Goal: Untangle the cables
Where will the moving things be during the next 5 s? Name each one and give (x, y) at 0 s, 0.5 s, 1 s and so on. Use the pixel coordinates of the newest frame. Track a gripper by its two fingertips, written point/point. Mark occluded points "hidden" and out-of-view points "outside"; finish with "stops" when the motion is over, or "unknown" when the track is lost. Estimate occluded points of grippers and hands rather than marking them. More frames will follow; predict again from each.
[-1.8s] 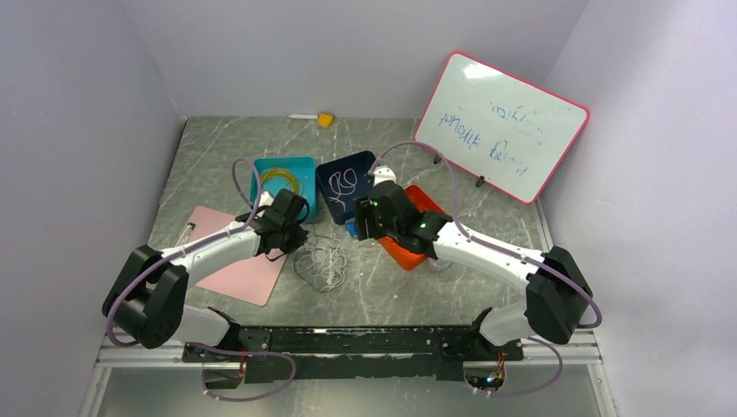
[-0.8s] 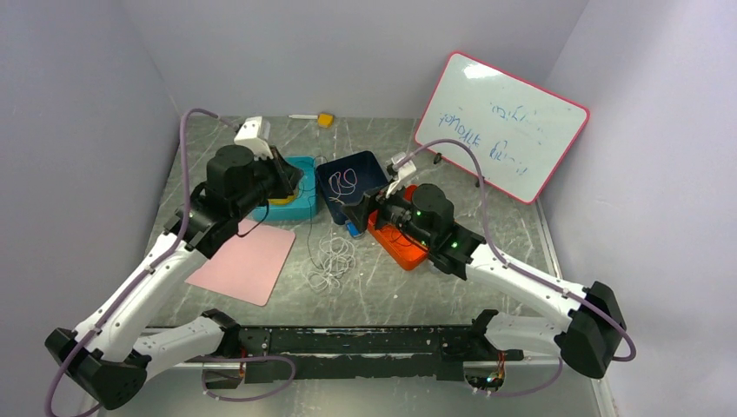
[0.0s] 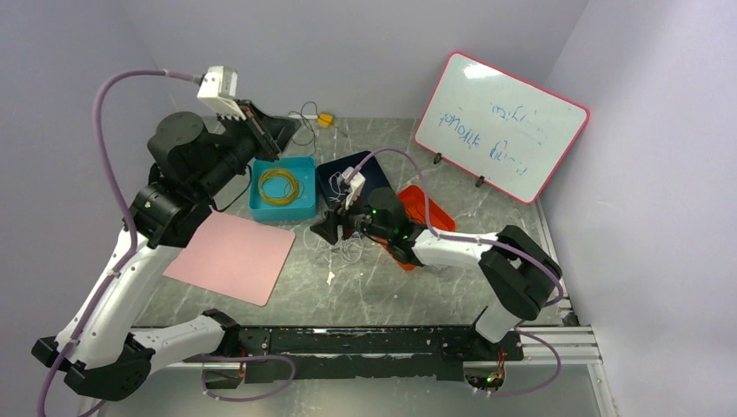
thin black cable: (306, 134) (293, 98) (286, 76) (264, 65) (241, 53) (234, 54) (254, 76) (272, 98) (279, 118) (285, 139) (289, 160)
long white cable: (334, 244) (323, 239) (319, 233) (320, 238) (321, 244) (322, 246) (323, 241) stops
robot's left gripper: (299, 121)/(300, 121) (276, 72)/(277, 72) (261, 51)/(261, 51) (262, 51)/(262, 51) (203, 3)/(204, 3) (230, 20)/(231, 21) (249, 55)/(250, 55) (260, 93)/(261, 93) (265, 106)/(265, 106) (273, 127)/(273, 127) (278, 148)/(278, 148)
robot's right gripper: (310, 227)/(323, 214) (318, 253)/(327, 243) (331, 252)/(345, 237) (295, 206)/(312, 191) (315, 245)/(325, 234) (341, 258)/(352, 248) (354, 253)/(366, 241) (356, 252)/(369, 241) (359, 249)/(373, 238) stops

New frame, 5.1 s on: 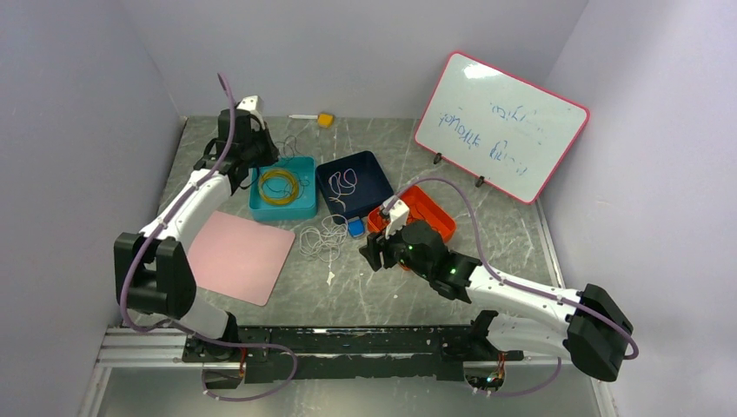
thin black cable: (288, 165) (289, 182) stops
long white cable: (324, 237) (324, 237) (324, 237) (324, 237) (324, 237) (325, 241) (326, 246) (328, 251) (334, 257) (336, 258) (342, 256)
robot's left gripper: (278, 152)/(278, 152) (278, 179)/(279, 179) (274, 186)/(279, 185) (262, 168)/(283, 166) (303, 205)/(320, 207) (324, 227)/(339, 231) (340, 240)/(347, 243) (342, 260)/(348, 263) (329, 245)/(342, 249) (321, 248)/(335, 251) (315, 245)/(338, 249)
robot's right gripper: (360, 249)/(375, 237) (360, 249)/(375, 238) (360, 250)/(375, 239) (360, 249)/(375, 238) (361, 237)/(381, 228) (376, 230)/(395, 226) (377, 232)/(396, 227) (377, 233)/(396, 229) (360, 249)/(377, 238) (349, 258)/(363, 244) (346, 246)/(347, 245)

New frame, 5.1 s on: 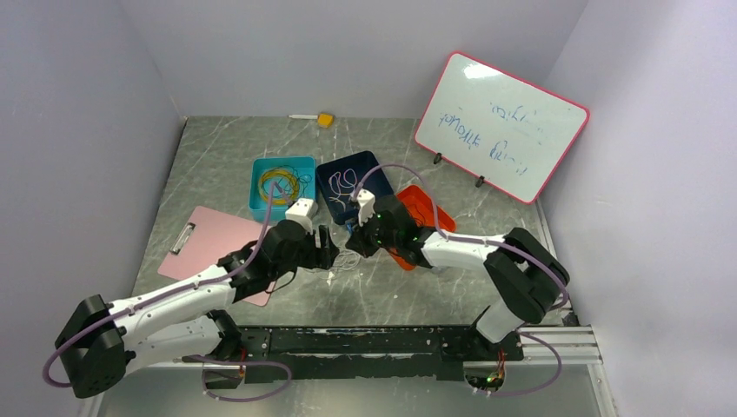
long white cable: (343, 256) (348, 250) (348, 248) (349, 243) (355, 236) (363, 217) (371, 184) (381, 158) (397, 137) (414, 126) (439, 123)
robot's left gripper: (316, 245)/(338, 249) (325, 235)/(345, 240) (329, 232)/(348, 236) (337, 235)/(356, 239) stops
robot's right gripper: (346, 245)/(347, 244) (355, 238)/(355, 238) (357, 239)/(357, 239) (356, 232)/(356, 232) (359, 205)/(359, 205) (373, 161)/(373, 161) (398, 104)/(398, 104) (414, 76)/(414, 76) (457, 36)/(457, 36) (480, 16)/(480, 16) outside

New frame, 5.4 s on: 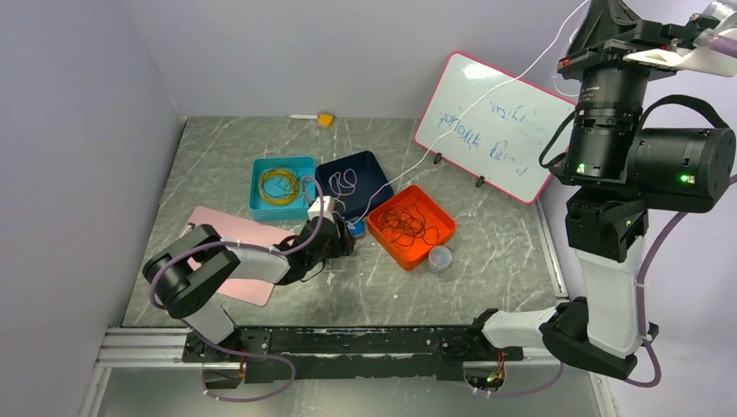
long white cable: (461, 120) (468, 121) (454, 137) (417, 180) (382, 223) (355, 243) (346, 257) (349, 264) (351, 261) (353, 260) (358, 260)
robot's left gripper: (337, 240)/(354, 240) (335, 239)/(352, 238) (334, 241)/(335, 241) (302, 250)/(302, 250) (285, 209)/(285, 209) (274, 194)/(275, 194) (293, 199)/(294, 199) (304, 201)/(304, 201) (305, 201)/(305, 201) (303, 211)/(313, 216) (298, 227)/(319, 233)
robot's right gripper: outside outside outside (500, 71)/(500, 71) (417, 190)/(417, 190) (379, 248)/(379, 248) (358, 266)/(368, 258) (336, 224)/(351, 208) (326, 207)/(329, 202) (349, 200)/(349, 200) (361, 206)/(361, 206)

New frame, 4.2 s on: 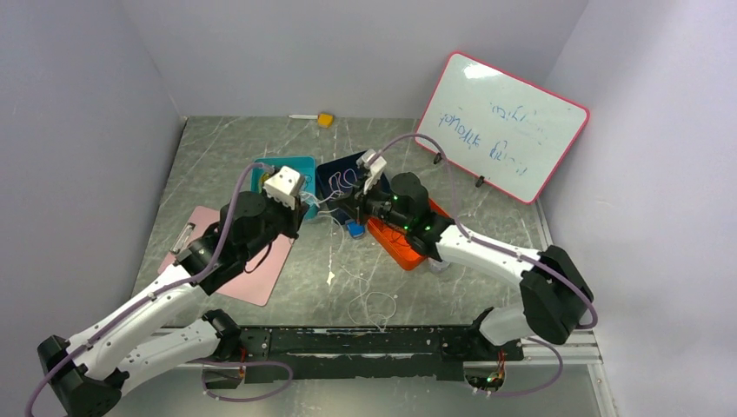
long white cable: (351, 260) (355, 260) (360, 260) (361, 261) (362, 262) (363, 262) (363, 261) (363, 257) (367, 247) (361, 248) (355, 257)
robot's left gripper: (305, 203)/(308, 204) (299, 227)/(313, 232) (307, 226)/(326, 234) (321, 225)/(337, 238) (331, 216)/(345, 230) (342, 218)/(353, 229) (350, 220)/(350, 220) (335, 224)/(336, 224) (309, 232)/(310, 232) (295, 217)/(295, 217) (294, 201)/(294, 201)
robot's right gripper: (334, 200)/(334, 200) (358, 203)/(358, 203) (360, 200)/(360, 200) (359, 201)/(359, 201) (355, 203)/(355, 203) (353, 199)/(353, 199) (353, 199)/(353, 199) (372, 185)/(372, 185) (400, 168)/(400, 168) (384, 181)/(384, 181) (383, 256)/(384, 256)

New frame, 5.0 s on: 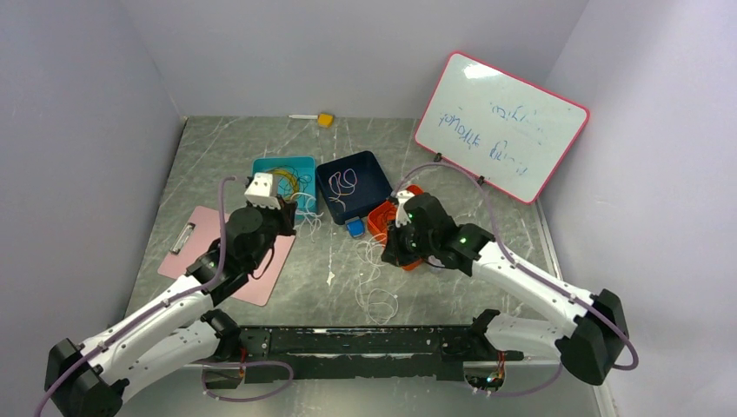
robot's left gripper: (294, 201)/(295, 201) (305, 202)/(306, 203) (310, 199)/(310, 199) (314, 201)/(314, 201) (316, 204)/(316, 205) (316, 205)/(317, 206) (313, 199)/(314, 199) (300, 194)/(305, 196) (294, 196)/(317, 206) (304, 181)/(328, 199) (319, 169)/(337, 182)
robot's right gripper: (382, 258)/(384, 257) (369, 236)/(386, 228) (327, 208)/(345, 195) (322, 196)/(333, 190) (324, 177)/(330, 173) (331, 173)/(331, 173) (350, 180)/(350, 180) (347, 175)/(347, 175) (352, 169)/(352, 169) (345, 170)/(345, 170) (344, 171)/(344, 171)

